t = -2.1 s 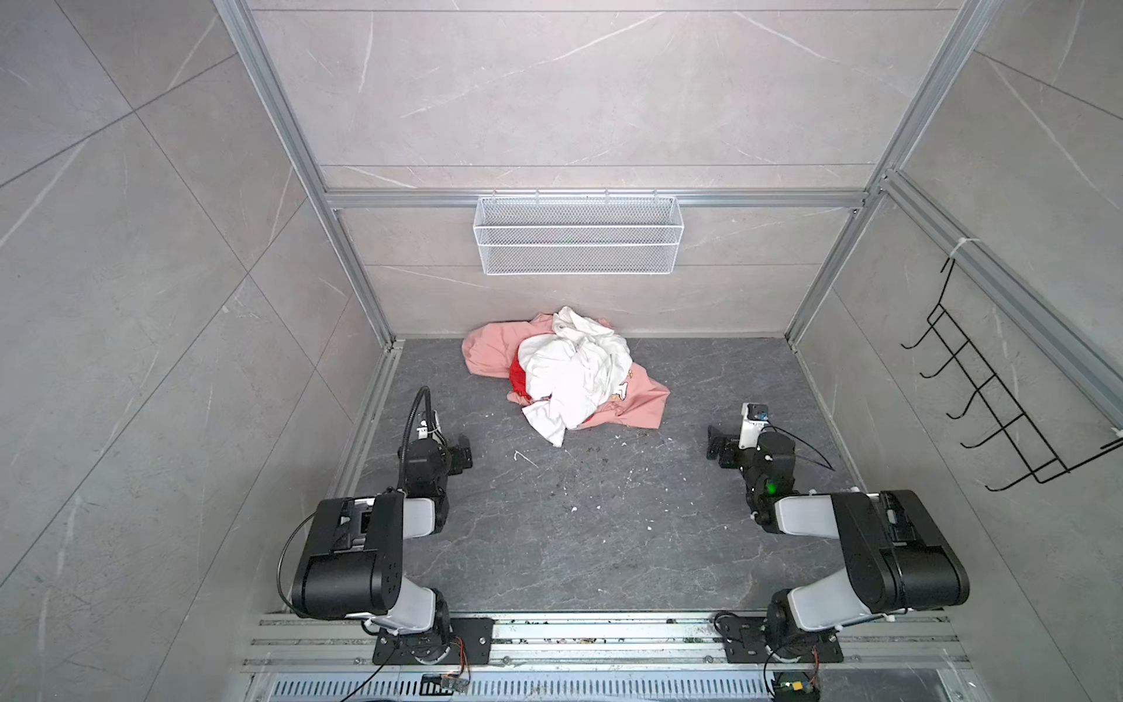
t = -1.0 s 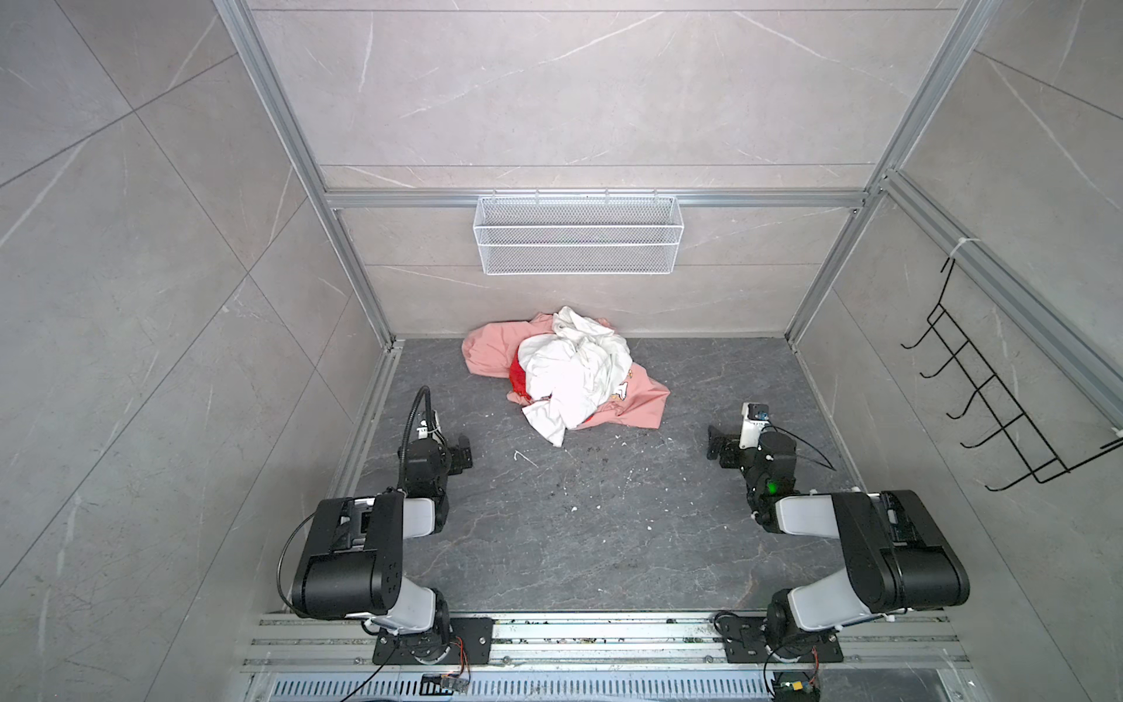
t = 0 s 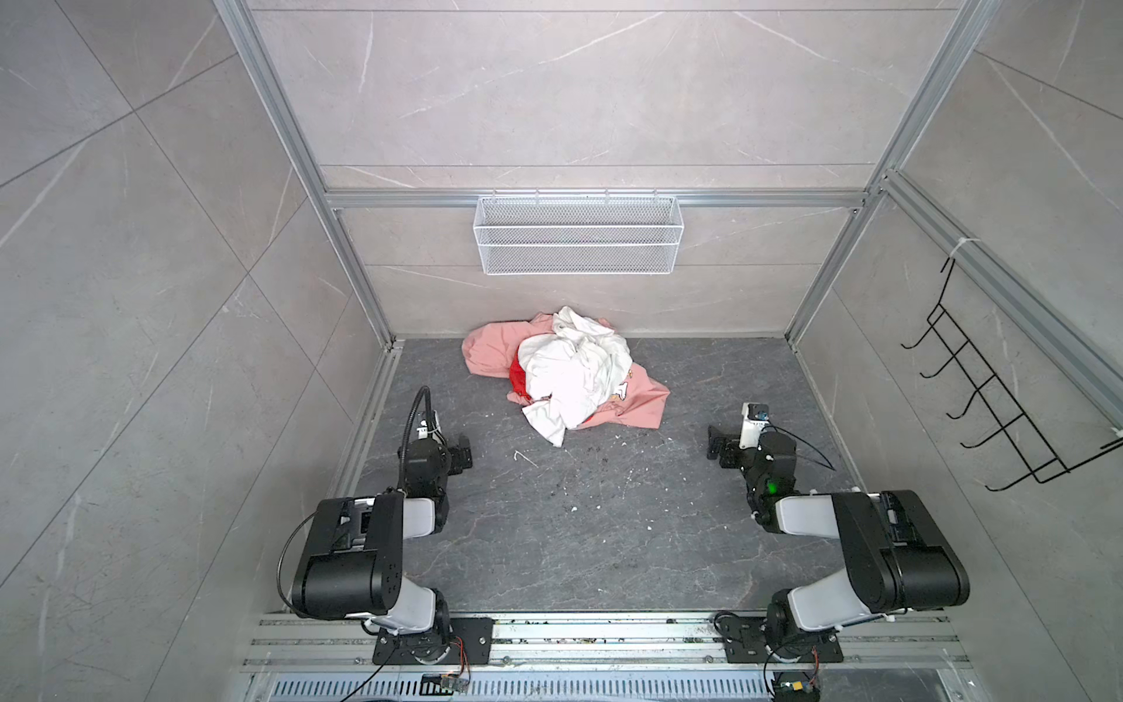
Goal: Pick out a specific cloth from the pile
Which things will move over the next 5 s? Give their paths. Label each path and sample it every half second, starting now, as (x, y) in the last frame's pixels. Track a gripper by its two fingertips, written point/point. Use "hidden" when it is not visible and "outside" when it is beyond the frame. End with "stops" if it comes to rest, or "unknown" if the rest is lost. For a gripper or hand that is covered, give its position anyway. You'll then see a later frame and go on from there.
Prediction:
robot's left gripper: (419, 443)/(461, 437) (419, 443)/(461, 437) (402, 421)/(446, 407) (443, 406)/(475, 388) (465, 399)/(492, 381) (478, 390)/(500, 370) (500, 384)/(513, 368) (510, 384)/(517, 374) (515, 377)/(515, 375) (515, 372)/(515, 371) (521, 350)/(521, 349)
robot's right gripper: (710, 428)/(751, 429) (711, 428)/(752, 429) (714, 397)/(759, 400) (674, 397)/(713, 401) (653, 389)/(686, 395) (641, 378)/(676, 385) (631, 380)/(662, 386) (630, 380)/(661, 386) (631, 379)/(662, 386) (633, 374)/(665, 381) (637, 371)/(670, 378)

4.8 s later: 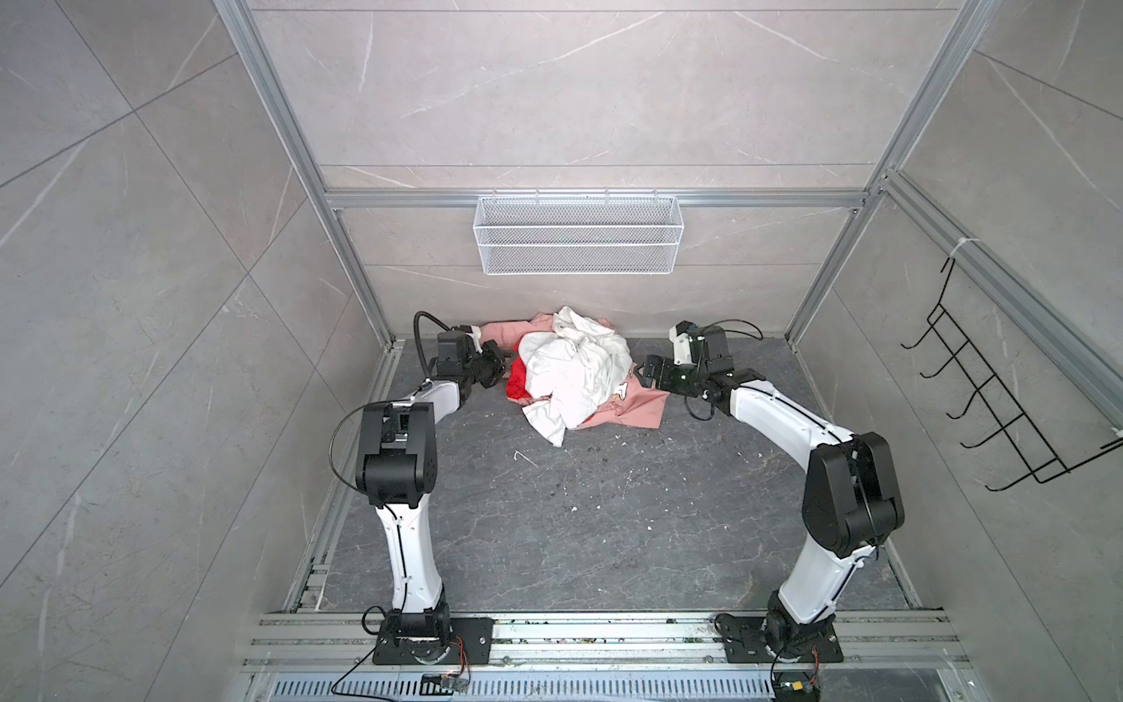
red cloth: (530, 374) (530, 367) (537, 357) (537, 347) (537, 343) (534, 337) (529, 335) (528, 322) (525, 318) (526, 305) (526, 324)
robot's left gripper: (518, 355)/(519, 354) (523, 342)/(523, 342) (535, 320)/(535, 320) (534, 302)/(535, 302) (534, 291)/(534, 291) (533, 283)/(533, 283) (530, 268)/(531, 267) (525, 248)/(525, 248) (522, 237)/(522, 237) (518, 226)/(518, 225) (516, 222)/(516, 222)
robot's right gripper: (635, 370)/(668, 377) (640, 374)/(673, 380) (641, 375)/(675, 382) (642, 374)/(675, 381) (642, 374)/(675, 381) (642, 374)/(676, 381) (644, 377)/(677, 384) (644, 376)/(678, 383) (645, 371)/(679, 378) (629, 371)/(661, 373) (617, 368)/(643, 364)

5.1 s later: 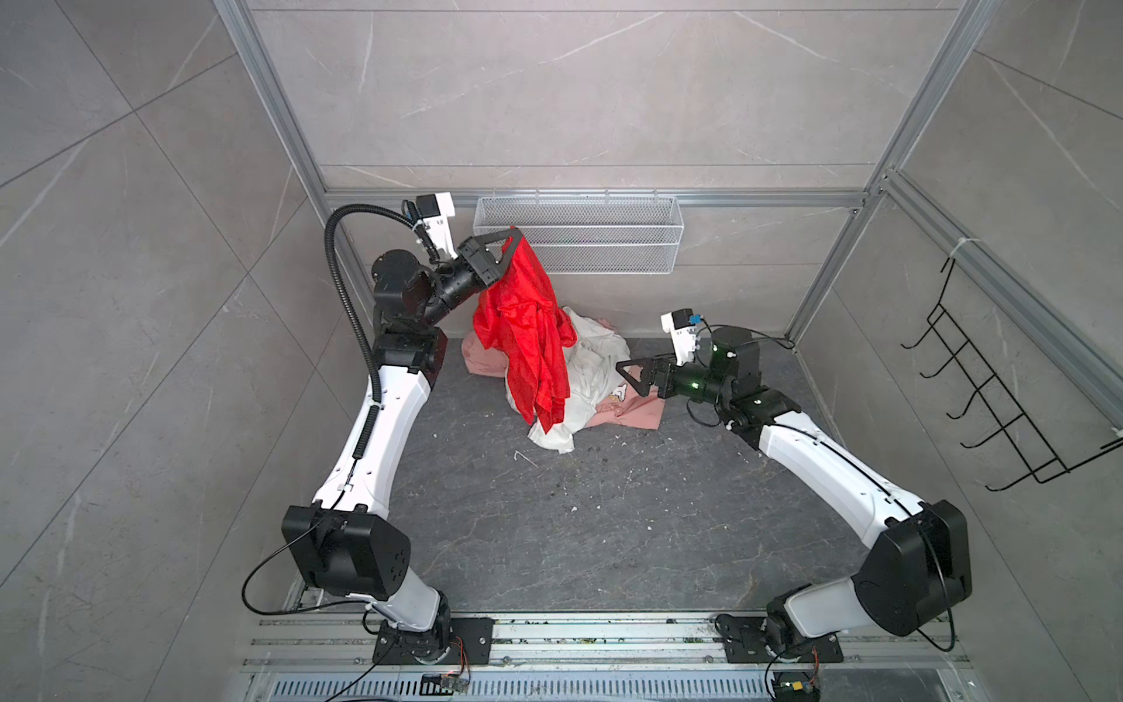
red cloth: (526, 330) (528, 339) (546, 356) (549, 363) (551, 364) (556, 362) (558, 368) (568, 390) (571, 438) (580, 473) (591, 503)
robot's left gripper: (518, 232)/(519, 232) (519, 255)/(519, 254) (540, 278)/(540, 278) (549, 282)/(549, 282) (558, 285)/(558, 285) (560, 285)/(560, 285) (560, 289)/(560, 289) (551, 322)/(551, 322) (547, 365)/(547, 365) (542, 401)/(543, 401) (537, 458)/(538, 458)
robot's right gripper: (617, 366)/(643, 361) (600, 377)/(625, 365) (569, 380)/(595, 356) (557, 368)/(584, 346) (550, 370)/(576, 351) (557, 361)/(562, 357) (561, 365)/(562, 364) (570, 388)/(572, 387) (575, 436)/(576, 435) (583, 465)/(584, 464) (590, 489)/(592, 488)

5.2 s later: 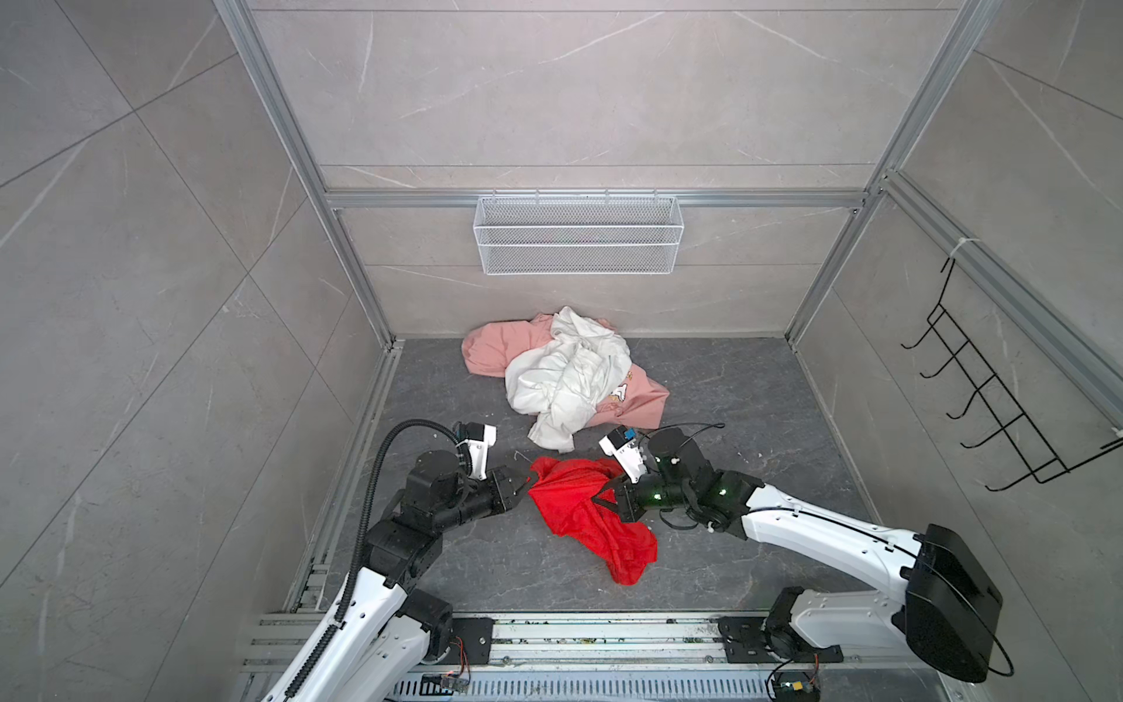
red cloth: (595, 512) (597, 523) (596, 526) (594, 529) (585, 535) (581, 538) stops
robot's left gripper: (535, 476)/(535, 475) (531, 504)/(531, 504) (526, 515)/(527, 515) (522, 520)/(523, 520) (510, 523)/(510, 523) (498, 525)/(503, 523) (510, 499)/(527, 493) (556, 501)/(561, 500) (568, 522)/(569, 522) (557, 541)/(557, 541) (556, 543)/(557, 543)
robot's right gripper: (592, 497)/(593, 496) (594, 516)/(595, 515) (594, 524)/(601, 520) (597, 528)/(609, 521) (593, 512)/(603, 503) (572, 527)/(580, 516) (576, 537)/(585, 528) (579, 506)/(588, 500) (579, 487)/(588, 483) (584, 494)/(592, 491) (590, 500)/(598, 497)

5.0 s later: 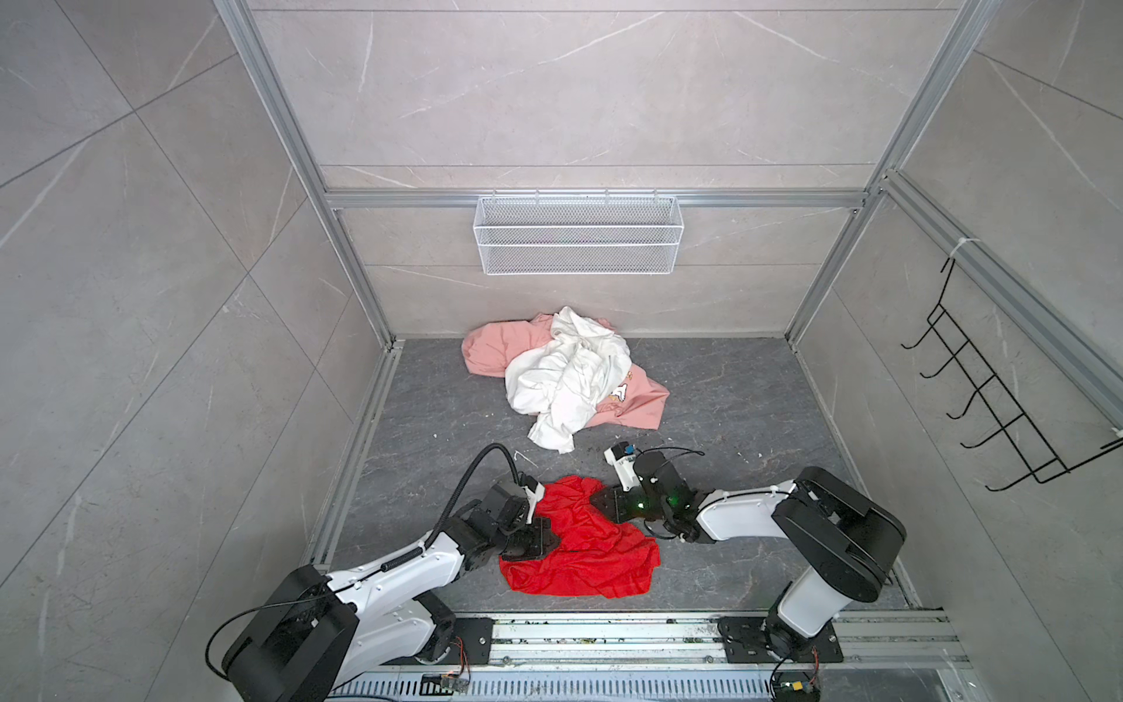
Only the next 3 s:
robot's left gripper: (556, 542)/(557, 542) (543, 506)/(556, 506) (463, 465)/(512, 464) (428, 464)/(471, 465) (431, 445)/(469, 446) (417, 447)/(460, 440) unknown
robot's right gripper: (590, 499)/(598, 497) (610, 455)/(619, 451) (662, 434)/(704, 426) (697, 443)/(745, 437) (715, 436)/(761, 439) (720, 429)/(764, 434) unknown

